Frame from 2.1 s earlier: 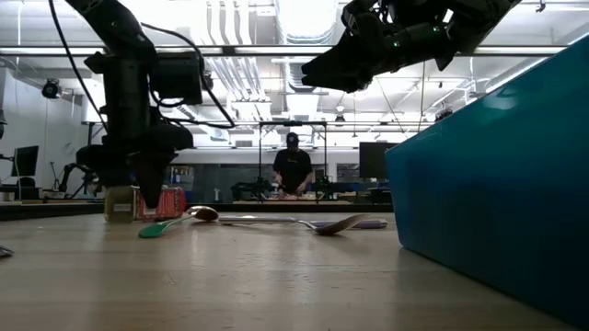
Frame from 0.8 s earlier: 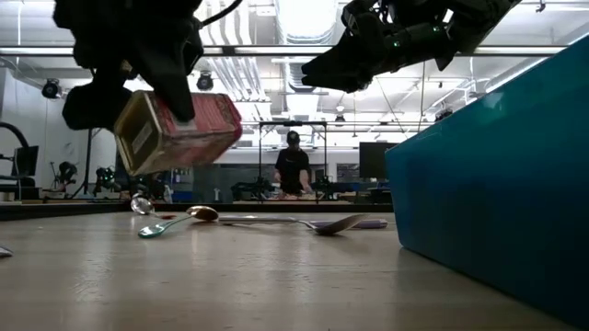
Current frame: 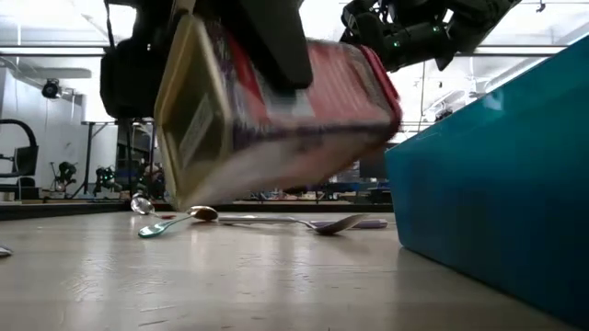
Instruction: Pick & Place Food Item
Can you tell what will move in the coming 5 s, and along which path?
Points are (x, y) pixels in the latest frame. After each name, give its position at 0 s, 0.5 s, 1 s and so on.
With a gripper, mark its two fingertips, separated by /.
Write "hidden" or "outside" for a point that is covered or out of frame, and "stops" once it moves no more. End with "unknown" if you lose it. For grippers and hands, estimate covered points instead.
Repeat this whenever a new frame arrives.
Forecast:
red paprika tin: (274, 111) (290, 187) (293, 204) (296, 221) (297, 231) stops
robot's left gripper: (236, 168)/(292, 95) (236, 245)/(314, 187) (227, 256)/(330, 185) (227, 257)/(341, 175) (234, 176)/(323, 87) (290, 87)/(344, 14) (309, 84)/(343, 55) (281, 88)/(303, 60) (229, 24)/outside (197, 43)/(184, 9) (197, 45)/(184, 11)

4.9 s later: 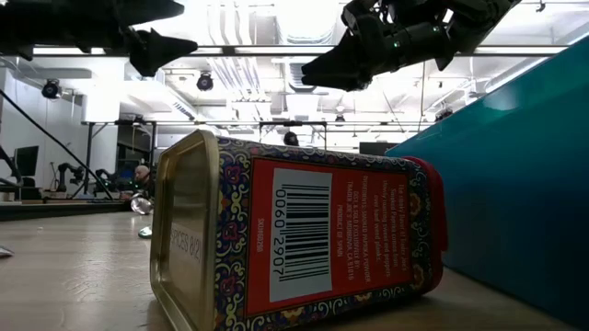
robot's left gripper: (197, 45)/(184, 11) (195, 64)/(181, 36) (195, 63)/(182, 35) (192, 78)/(178, 53) (191, 82)/(177, 59) (186, 96)/(171, 77) (184, 103)/(168, 85) (183, 106)/(166, 89) (181, 110)/(164, 95) (180, 112)/(163, 97) (179, 114)/(161, 100)
robot's right gripper: (301, 72)/(301, 82) (301, 72)/(301, 82) (301, 72)/(301, 82) (298, 62)/(301, 83) (286, 9)/(284, 31) (321, 6)/(300, 31) (321, 30)/(301, 49) (293, 3)/(272, 37) (308, 10)/(277, 60) (291, 50)/(246, 109) (306, 157)/(244, 158)

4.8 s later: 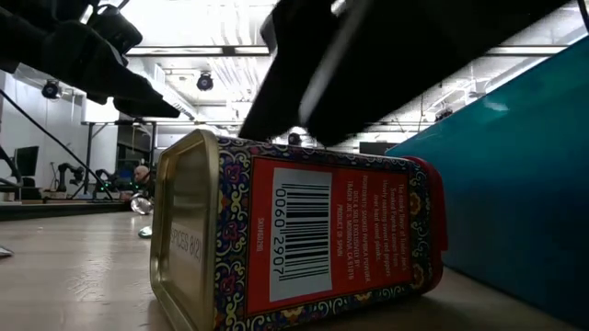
red paprika tin: (297, 231) (297, 231) (297, 231) (297, 231) (297, 231) (297, 231) (297, 231) (294, 234) (294, 234) (291, 233) (272, 147)
robot's right gripper: (308, 139)/(244, 149) (303, 155)/(245, 161) (303, 199)/(248, 192) (308, 213)/(250, 202) (328, 216)/(253, 206) (344, 217)/(256, 210) (345, 218)/(257, 211) (298, 217)/(261, 212) (298, 218)/(262, 212) (299, 219)/(263, 213) (261, 137)/(242, 149)

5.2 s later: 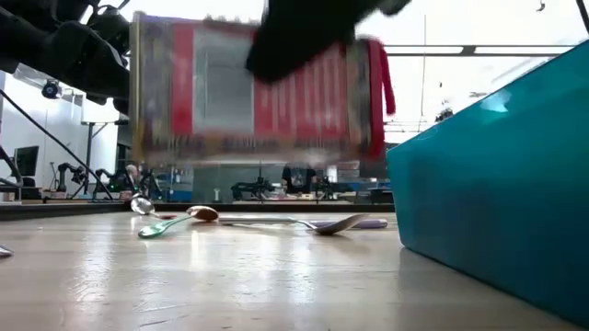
red paprika tin: (260, 90) (320, 23) (446, 7) (529, 11) hidden hidden hidden hidden hidden hidden hidden
robot's right gripper: (258, 73)/(246, 113) outside/(288, 38) outside/(423, 6) outside/(551, 42) outside outside outside outside outside outside outside/(454, 29)

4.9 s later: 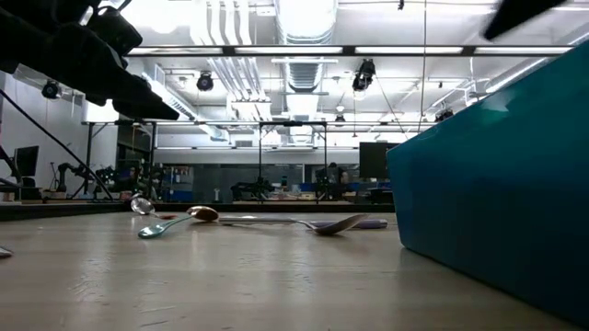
robot's left gripper: (178, 116)/(160, 102) (176, 119)/(158, 106) (177, 119)/(158, 106) (177, 119)/(158, 106) (176, 119)/(158, 106) (176, 119)/(158, 106) (176, 119)/(158, 106) (166, 130)/(160, 93) (108, 129)/(113, 99) (21, 140)/(32, 139) outside/(31, 138)
robot's right gripper: outside/(485, 39) outside/(341, 8) outside/(267, 31) (279, 19)/(283, 39) (325, 32)/(327, 49) (329, 23)/(331, 41) stops

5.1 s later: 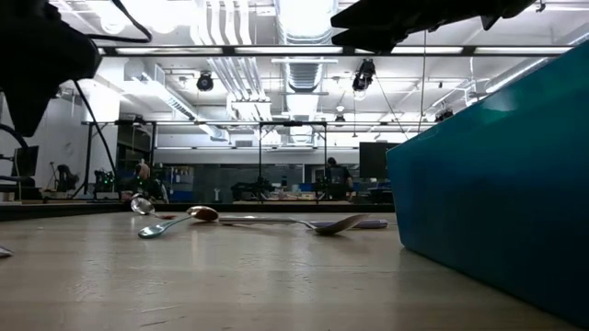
small glass spice jar: hidden hidden hidden hidden hidden hidden (21, 208) (95, 206) (107, 206) (66, 207) (37, 210)
robot's left gripper: outside/(26, 137) outside/(3, 134) outside/(9, 135) outside/(4, 145) outside outside outside (3, 188)/(53, 191) (98, 161)/(136, 164) (104, 164)/(142, 173) (90, 175)/(112, 182)

